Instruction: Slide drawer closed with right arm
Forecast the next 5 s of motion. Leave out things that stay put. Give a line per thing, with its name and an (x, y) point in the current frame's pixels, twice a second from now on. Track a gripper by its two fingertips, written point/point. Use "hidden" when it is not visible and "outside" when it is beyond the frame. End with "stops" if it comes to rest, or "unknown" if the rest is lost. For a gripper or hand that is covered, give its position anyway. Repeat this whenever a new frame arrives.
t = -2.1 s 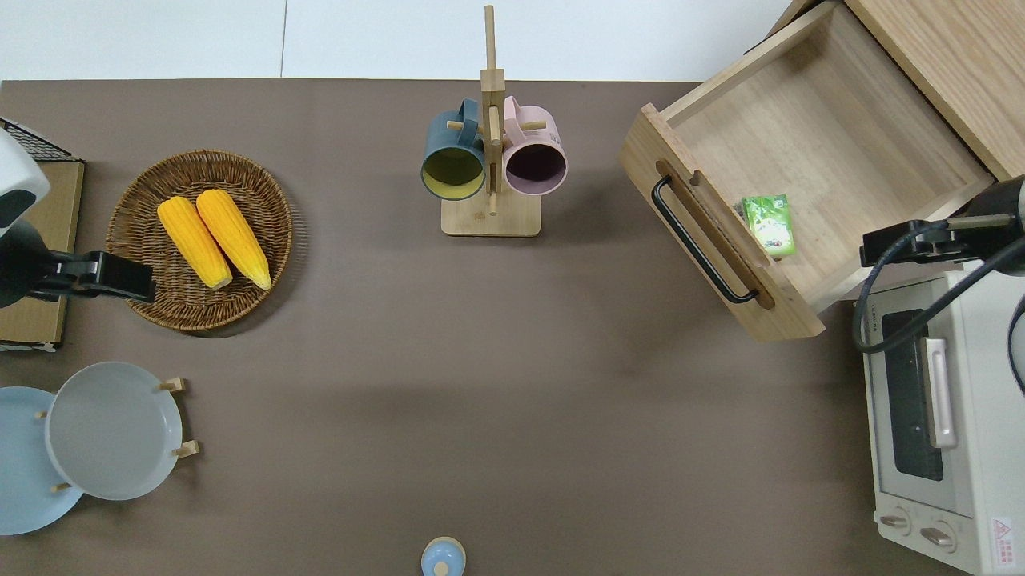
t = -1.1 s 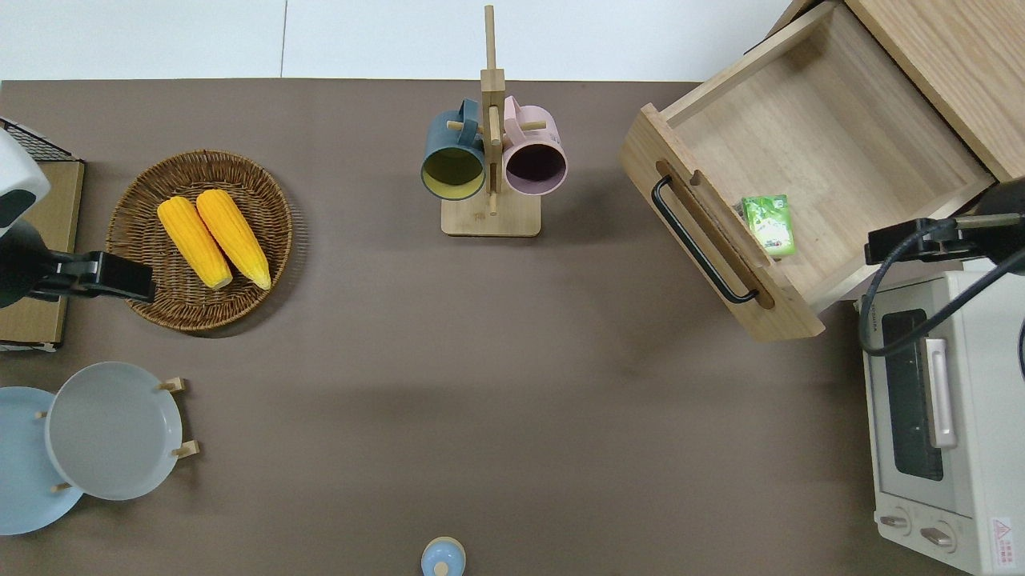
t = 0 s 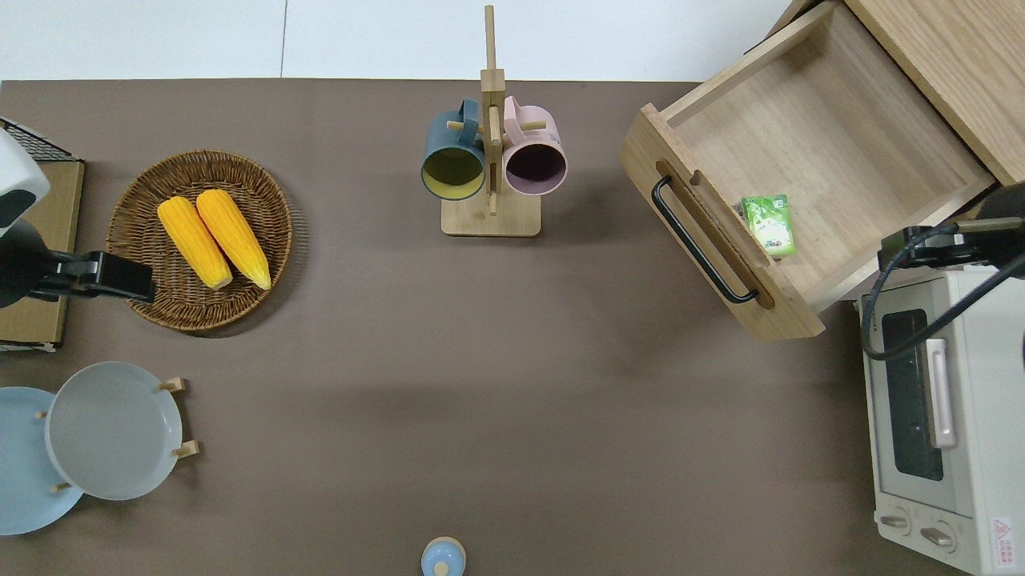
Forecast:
right gripper: (882, 243)/(882, 264) (905, 242)/(905, 264) (918, 247)/(918, 270) (897, 264)/(897, 286) (826, 277)/(826, 299) (755, 281)/(753, 303) (700, 271)/(694, 292) (661, 260)/(657, 282) (641, 253)/(649, 277) (648, 250)/(661, 271) (677, 237)/(691, 257)

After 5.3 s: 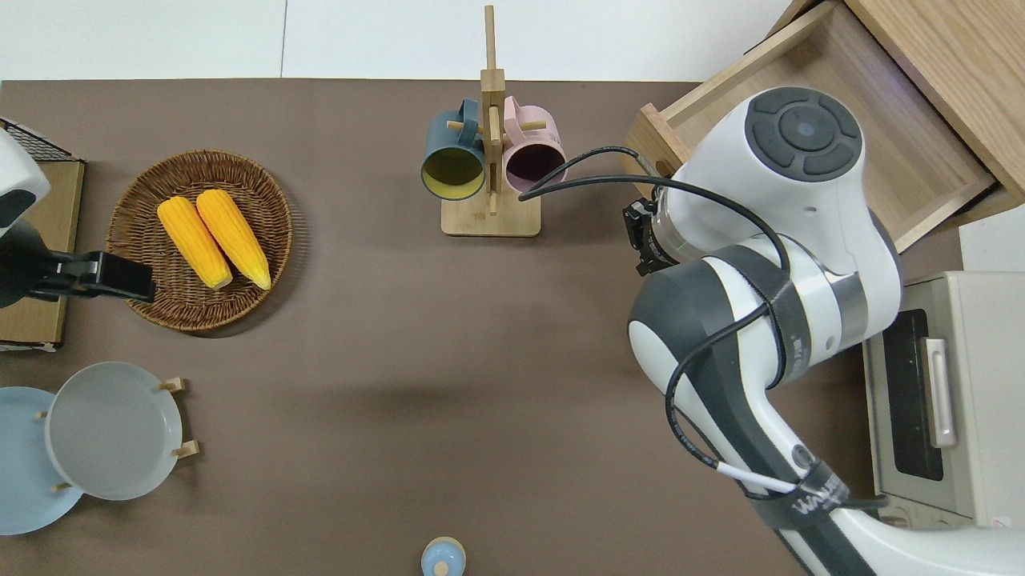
wooden drawer with black handle: (806, 173) (822, 161) (860, 136) (901, 108) (937, 83) (959, 67) (966, 62) (973, 57) stops
right gripper: (694, 230)/(708, 250) (715, 216)/(730, 235) (753, 190)/(767, 210) (796, 163)/(810, 183) (834, 139)/(848, 159) (856, 125)/(871, 144) (864, 121)/(879, 140) (872, 117)/(887, 136) (876, 115)/(891, 134) (866, 119)/(880, 138) (830, 130)/(844, 149)

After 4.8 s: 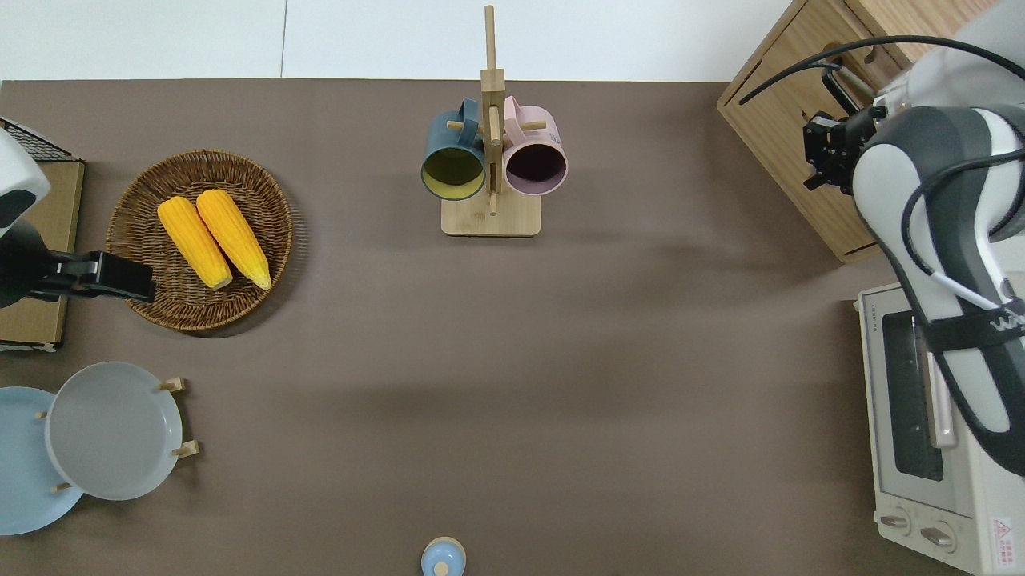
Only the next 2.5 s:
right gripper: (852, 123)/(866, 142) (791, 175)/(799, 197) (821, 235)/(824, 258) (854, 248)/(855, 271) (856, 235)/(856, 258) (847, 231)/(847, 253)

